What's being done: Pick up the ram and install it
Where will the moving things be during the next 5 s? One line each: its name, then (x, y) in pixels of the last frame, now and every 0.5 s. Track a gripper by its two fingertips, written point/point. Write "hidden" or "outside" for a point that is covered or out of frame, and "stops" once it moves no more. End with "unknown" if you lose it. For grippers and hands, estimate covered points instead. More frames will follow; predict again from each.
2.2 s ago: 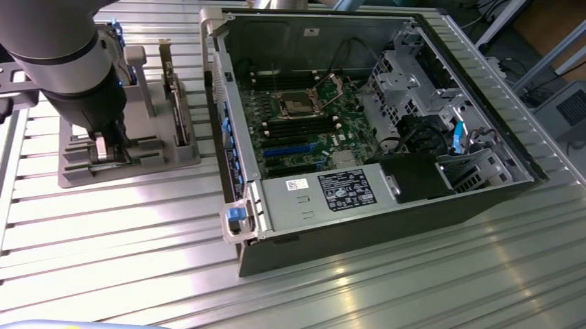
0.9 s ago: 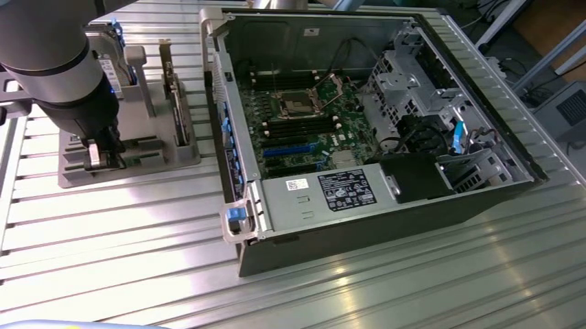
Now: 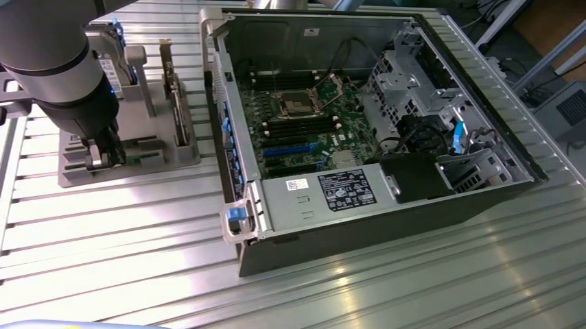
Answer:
green RAM stick: (114, 164) (114, 164) (114, 164) (113, 163) (112, 162) (111, 160) (110, 158) (109, 156) (108, 154) (106, 151) (104, 148)
black robot gripper: (118, 163)/(117, 160) (118, 163)/(117, 160) (118, 163)/(117, 160) (118, 162)/(117, 159) (117, 161)/(116, 158) (116, 159)/(115, 156) (115, 157)/(114, 154) (113, 155)/(112, 152) (112, 153)/(111, 150) (111, 150)/(110, 147) (109, 147)/(108, 144)

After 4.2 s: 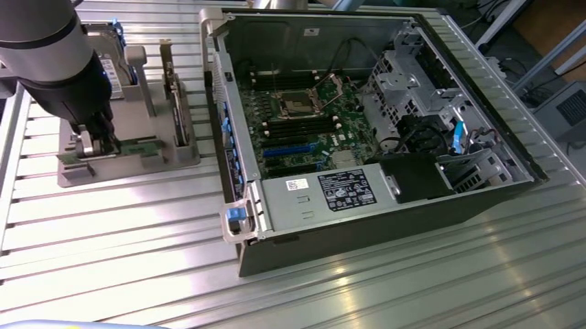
green RAM stick: (107, 153) (105, 149) (103, 146) (101, 143) (98, 140) (97, 138) (95, 135) (94, 134) (93, 132) (91, 130) (90, 128)
black robot gripper: (112, 152)/(111, 149) (110, 149)/(109, 146) (108, 145)/(107, 143) (106, 142)/(105, 140) (104, 139)/(103, 137) (102, 137)/(101, 134) (101, 134)/(100, 132) (100, 133)/(99, 130) (99, 131)/(98, 128) stops

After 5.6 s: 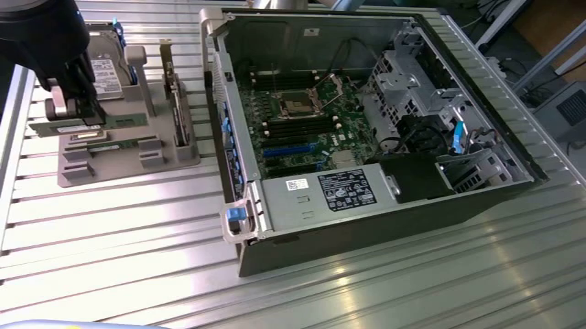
green RAM stick: (89, 125) (87, 123) (86, 120) (84, 118) (82, 115) (81, 113) (80, 111) (78, 108) (76, 106) (73, 101) (69, 94)
black robot gripper: (95, 124)/(94, 122) (94, 122)/(93, 119) (92, 119)/(91, 116) (90, 116)/(89, 113) (89, 113)/(88, 111) (88, 111)/(87, 108) (87, 109)/(86, 106) (85, 106)/(84, 104) (84, 104)/(83, 101) (81, 99)/(80, 97) (76, 92)/(75, 90)

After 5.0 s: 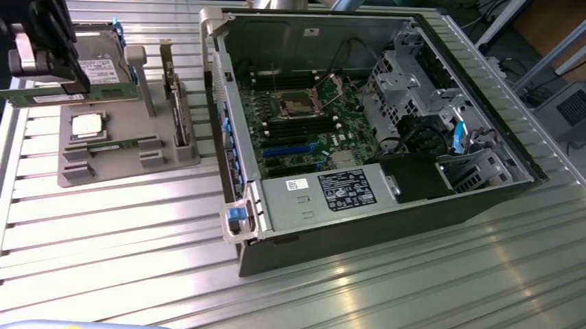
green RAM stick: (69, 94) (64, 88) (60, 80) (58, 72) (60, 66) (72, 65) (84, 65) (96, 64) (107, 64) (116, 64) (125, 63)
black robot gripper: (76, 92)/(75, 90) (72, 85)/(71, 82) (68, 77)/(67, 74) (66, 69)/(65, 66) (69, 63)/(68, 60) (81, 63)/(80, 60) (93, 62)/(92, 59) (106, 62)/(105, 59) (117, 61)/(116, 58) (126, 61)/(125, 58) (135, 61)/(135, 58)

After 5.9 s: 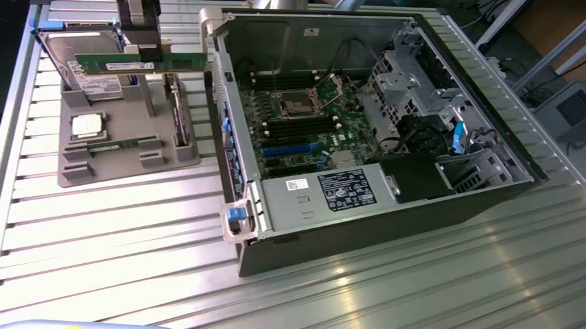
green RAM stick: (141, 63) (149, 63) (158, 63) (167, 63) (177, 62) (185, 62) (192, 62) (200, 61) (209, 61) (217, 61) (223, 61)
black robot gripper: (151, 60)/(151, 58) (160, 60)/(160, 58) (169, 60)/(169, 58) (178, 60)/(178, 57) (187, 59)/(187, 57) (195, 59)/(195, 57) (201, 59)/(201, 57) (210, 59)/(210, 57) (218, 59)/(218, 56) (226, 58)/(226, 56) (234, 58)/(234, 56)

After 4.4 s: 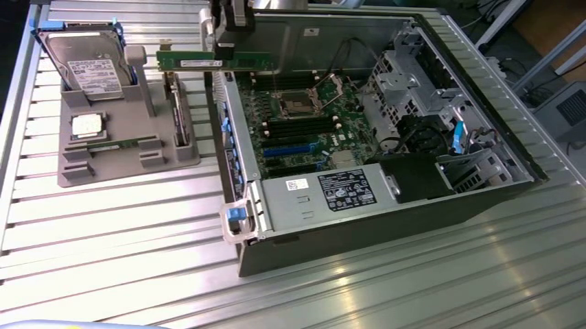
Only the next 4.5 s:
green RAM stick: (215, 61) (222, 61) (228, 61) (234, 61) (240, 61) (245, 60) (252, 60) (258, 60) (265, 60) (272, 60)
black robot gripper: (224, 58)/(224, 56) (232, 58)/(232, 56) (239, 58)/(239, 56) (245, 58)/(245, 56) (250, 58)/(250, 56) (255, 58)/(255, 56) (262, 58)/(262, 55) (268, 58)/(268, 55) (275, 58)/(275, 55) (283, 58)/(283, 55)

